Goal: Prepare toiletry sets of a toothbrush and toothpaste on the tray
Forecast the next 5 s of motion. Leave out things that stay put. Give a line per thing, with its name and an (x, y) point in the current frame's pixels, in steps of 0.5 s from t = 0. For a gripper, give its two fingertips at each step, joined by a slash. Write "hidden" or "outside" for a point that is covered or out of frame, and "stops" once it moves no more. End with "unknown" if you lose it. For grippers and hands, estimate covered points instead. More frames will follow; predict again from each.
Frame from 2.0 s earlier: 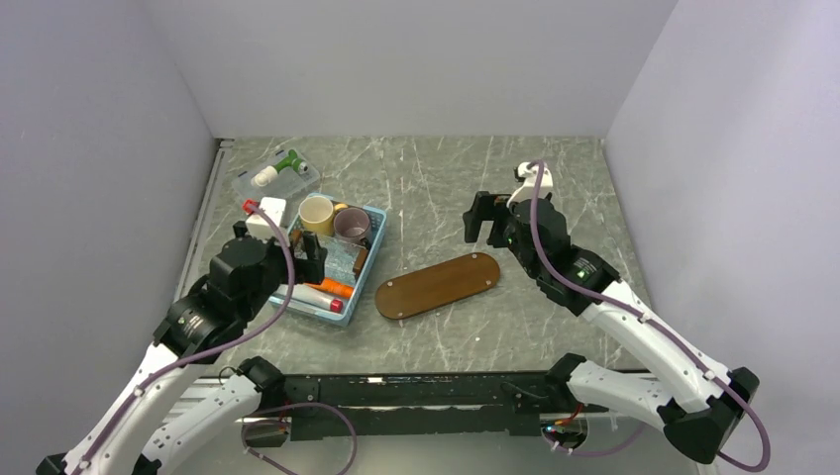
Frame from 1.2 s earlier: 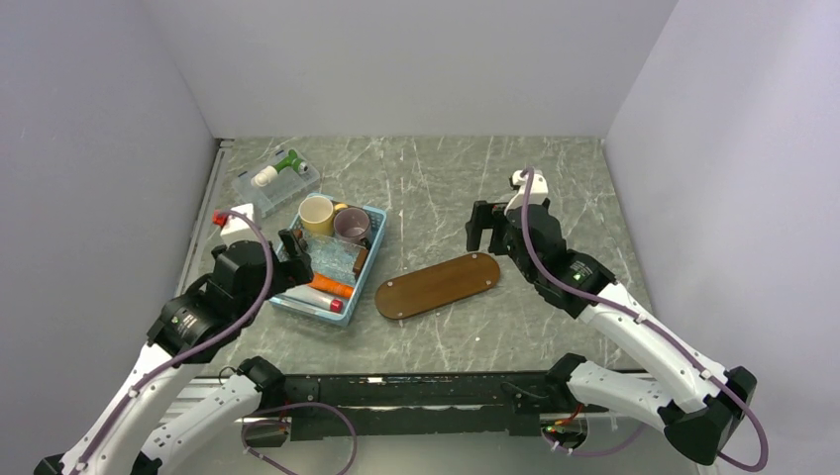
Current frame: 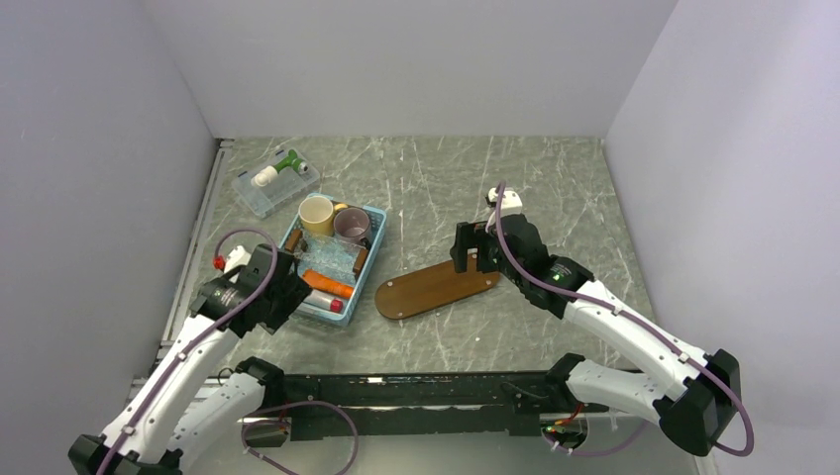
light blue plastic basket: (329, 260) (329, 260) (329, 260) (329, 260) (348, 261) (359, 260) (379, 246) (397, 235) (411, 229) stops
purple mug: (352, 226) (352, 226) (352, 226) (352, 226) (380, 238) (391, 243) (415, 240) (434, 237) (447, 235) stops
clear holder with brown wooden ends: (327, 252) (327, 252) (327, 252) (327, 252) (346, 254) (355, 252) (379, 241) (399, 230) (413, 224) stops
yellow mug: (318, 215) (318, 215) (318, 215) (318, 215) (353, 216) (371, 215) (403, 208) (428, 203) (446, 201) stops
orange toothpaste tube: (328, 285) (328, 285) (328, 285) (328, 285) (334, 283) (338, 278) (358, 263) (376, 248) (389, 240) stops
white toothpaste tube with red cap: (316, 298) (316, 298) (316, 298) (316, 298) (319, 290) (321, 282) (340, 260) (361, 243) (375, 234) stops
robot's left gripper: (286, 316)/(307, 293) (292, 308)/(307, 292) (292, 314)/(307, 299) (294, 312)/(303, 303) (297, 298)/(297, 298) (299, 286)/(299, 285) (319, 258)/(320, 258) (338, 234)/(339, 234) (353, 226)/(354, 226) (349, 223)/(368, 219) (322, 223)/(352, 219)
robot's right gripper: (453, 250)/(490, 244) (451, 253)/(489, 246) (451, 256)/(488, 249) (450, 258)/(487, 251) (450, 262)/(487, 255) (452, 267)/(488, 260) (456, 272)/(492, 266) (461, 287)/(497, 282) (463, 292)/(498, 289) (465, 292)/(502, 291) (473, 280)/(511, 282)

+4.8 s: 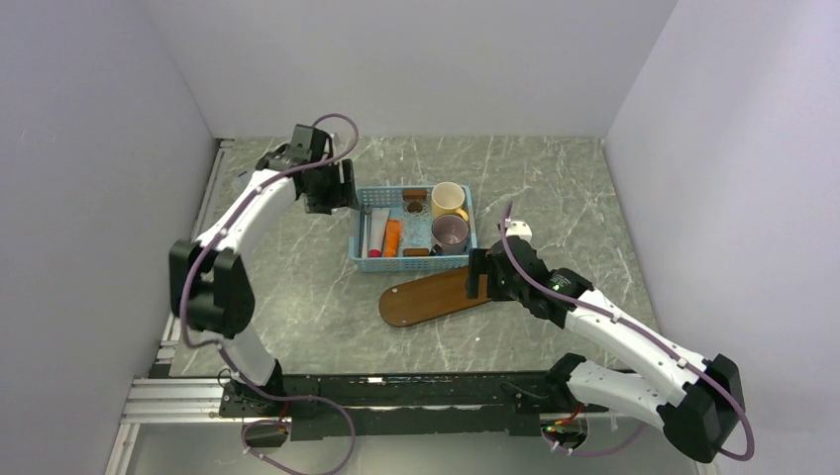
oval wooden tray: (442, 294) (442, 294) (442, 294) (442, 294) (442, 294) (442, 296) (435, 301) (425, 307) (418, 310) (412, 313) (412, 316)
robot's left gripper: (332, 212)/(359, 208) (313, 261)/(350, 259) (316, 282)/(350, 276) (329, 296)/(360, 288) (331, 304)/(361, 296) (331, 306)/(361, 298) (330, 306)/(360, 298) (328, 307)/(358, 298) (331, 309)/(361, 299) (341, 312)/(368, 303) (347, 316)/(373, 310)
robot's right gripper: (468, 284)/(506, 284) (488, 270)/(523, 276) (499, 257)/(523, 266) (491, 255)/(514, 264) (487, 253)/(508, 262) (484, 259)/(505, 268) (478, 266)/(498, 275) (466, 278)/(487, 287) (459, 286)/(480, 295) (455, 290)/(476, 298) (453, 294)/(474, 302)

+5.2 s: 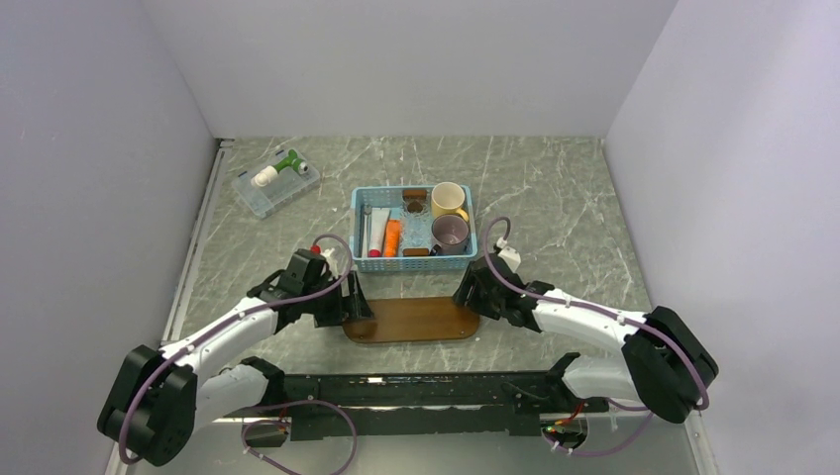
robot's left gripper: (346, 321)/(373, 315) (345, 322)/(373, 317) (334, 307)/(367, 302) (308, 271)/(346, 271) (288, 274)/(328, 277) stops
robot's right gripper: (454, 297)/(475, 305) (457, 298)/(480, 306) (462, 276)/(489, 283) (447, 232)/(478, 234) (431, 224)/(453, 222) (431, 233)/(443, 231) (435, 233)/(443, 231) (433, 238)/(440, 237) (433, 239)/(434, 238) (435, 235)/(435, 235) (444, 225)/(445, 225)

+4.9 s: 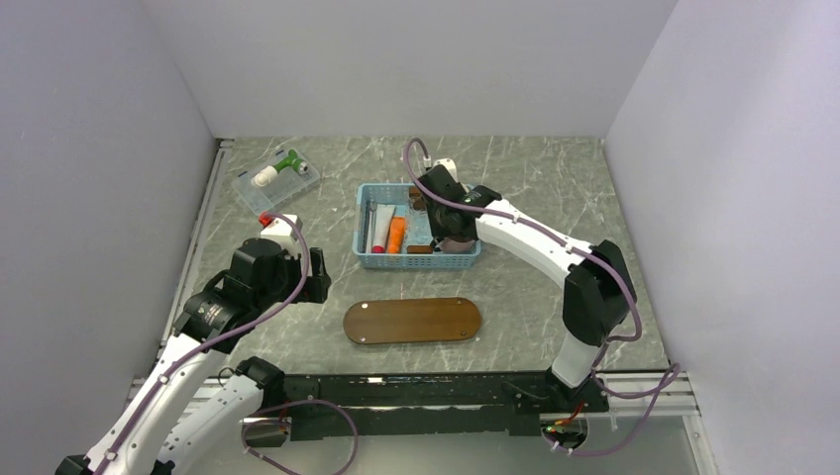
purple mug: (455, 234) (456, 232) (435, 257) (405, 278) (375, 297) (365, 308) (365, 315) stops
robot's left gripper: (289, 276)/(329, 280) (289, 276)/(329, 280) (286, 275)/(326, 278) (269, 273)/(311, 273) (259, 272)/(301, 271) (257, 273)/(299, 271) stops
robot's right gripper: (443, 228)/(444, 227) (446, 225)/(446, 225) (424, 249)/(425, 249) (395, 285)/(396, 285) (362, 297)/(363, 296) (352, 304)/(353, 303) (350, 309)/(351, 309) (349, 314)/(350, 313) (349, 314)/(350, 314) (346, 316)/(351, 313) (345, 311)/(356, 307)

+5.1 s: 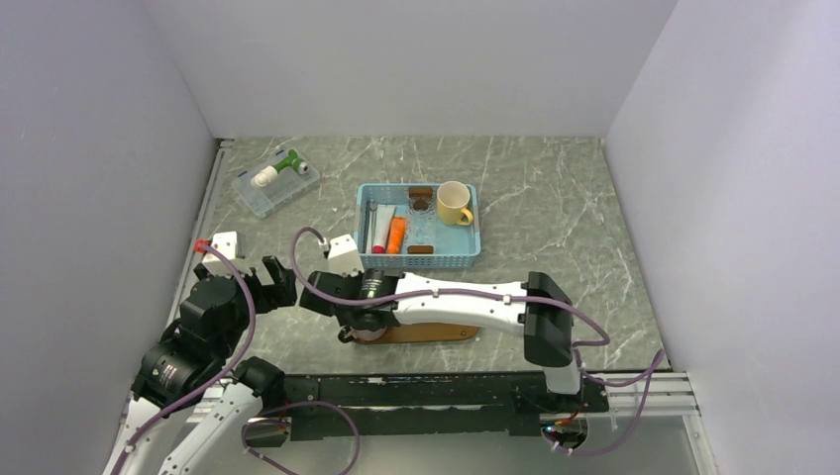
robot's right gripper: (347, 307)/(359, 302) (379, 263)/(393, 260) (408, 225)/(426, 223) (405, 225)/(423, 223) (402, 222)/(420, 221) (401, 220)/(419, 219) (403, 220)/(417, 219) (406, 221)/(414, 220) (408, 220)/(416, 219) (406, 202)/(414, 201) (399, 201)/(408, 200)

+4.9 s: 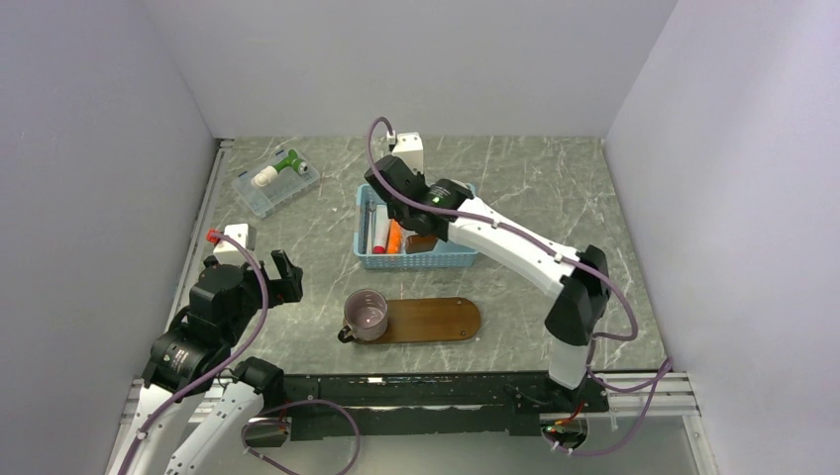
clear holder with brown wooden ends: (420, 217) (429, 250) (430, 290) (427, 315) (421, 318) (417, 323) stops
robot's right gripper: (400, 201)/(408, 200) (410, 230)/(419, 229) (412, 269)/(421, 268) (409, 295)/(418, 295) (404, 299)/(413, 299) (400, 305)/(409, 304) (399, 306)/(408, 306) (399, 307)/(407, 307) (396, 309)/(410, 309) (397, 301)/(413, 301) (426, 286)/(441, 286)

